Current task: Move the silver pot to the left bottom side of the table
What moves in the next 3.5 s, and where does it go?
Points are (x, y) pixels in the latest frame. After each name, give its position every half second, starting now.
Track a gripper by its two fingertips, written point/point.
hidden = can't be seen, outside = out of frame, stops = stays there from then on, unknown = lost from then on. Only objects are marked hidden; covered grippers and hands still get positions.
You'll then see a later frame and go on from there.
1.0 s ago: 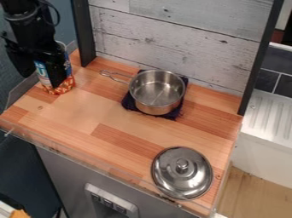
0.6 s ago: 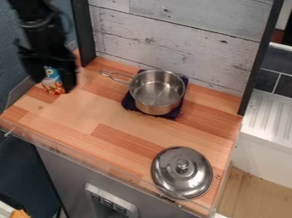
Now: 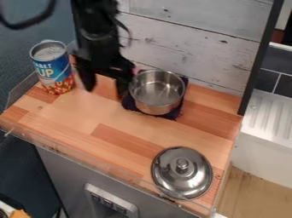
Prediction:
silver pot: (156, 91) (156, 91) (158, 92) (161, 96) (142, 95) (87, 77) (45, 86) (65, 108)
black robot gripper: (90, 91)/(122, 97) (113, 98)/(143, 103) (124, 98)/(149, 101) (133, 106)/(143, 104) (113, 101)/(119, 99) (60, 85)/(66, 84) (14, 94)/(20, 91) (36, 116)/(42, 114)

